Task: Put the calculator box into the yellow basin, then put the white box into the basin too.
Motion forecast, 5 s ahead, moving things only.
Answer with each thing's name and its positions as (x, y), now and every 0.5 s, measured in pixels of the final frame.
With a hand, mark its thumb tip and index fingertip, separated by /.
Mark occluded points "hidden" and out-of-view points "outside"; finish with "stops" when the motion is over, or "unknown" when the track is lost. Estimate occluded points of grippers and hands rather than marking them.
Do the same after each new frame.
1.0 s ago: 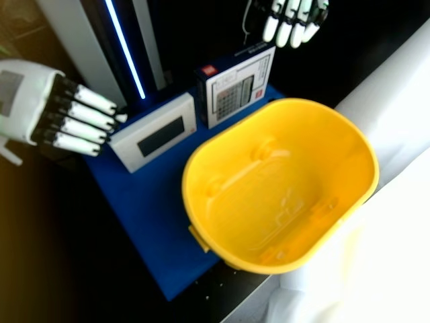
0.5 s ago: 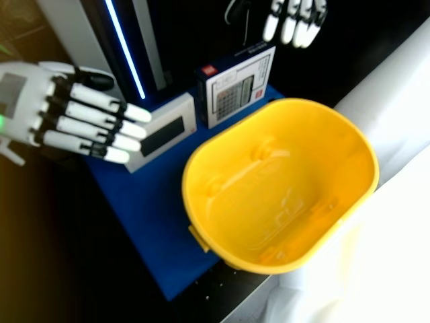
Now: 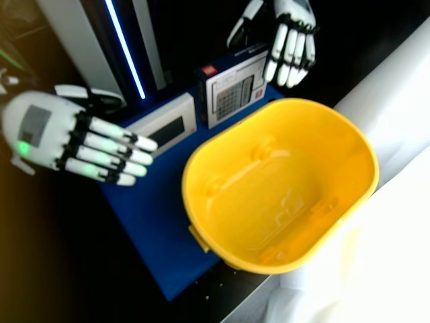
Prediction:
calculator box: (236, 85) (237, 87) (239, 83) (242, 46) (272, 13) (302, 9) (298, 51) (289, 108) (288, 140) (283, 201) (284, 213)
white box with dark rectangle: (154, 132) (153, 132) (151, 130) (153, 131) (155, 132) (158, 134) (161, 134) (162, 134) (163, 134) (163, 128) (170, 113)
left robot hand: (122, 102)/(157, 146) (126, 111)/(160, 154) (121, 128)/(147, 146) (121, 128)/(148, 147) (124, 130)/(150, 148) (127, 132)/(154, 151) (130, 133)/(157, 151) (133, 133)/(159, 151) (133, 133)/(159, 150) (133, 129)/(159, 146) (135, 115)/(162, 132)
right robot hand: (228, 46)/(267, 81) (230, 59)/(259, 100) (240, 55)/(254, 84) (246, 24)/(263, 49) outside outside outside (302, 62)/(335, 110) (302, 83)/(363, 136) (301, 79)/(413, 110) outside

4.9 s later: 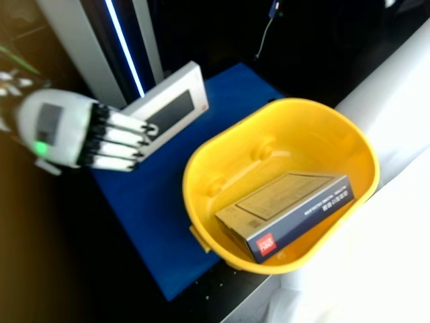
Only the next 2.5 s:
white box with dark rectangle: (164, 113) (195, 114) (225, 115) (260, 122) (286, 146) (267, 179)
left robot hand: (130, 115)/(156, 132) (156, 115)/(185, 134) (181, 116)/(213, 136) (210, 121)/(245, 143) (251, 139)/(289, 163) (260, 112)/(368, 145)

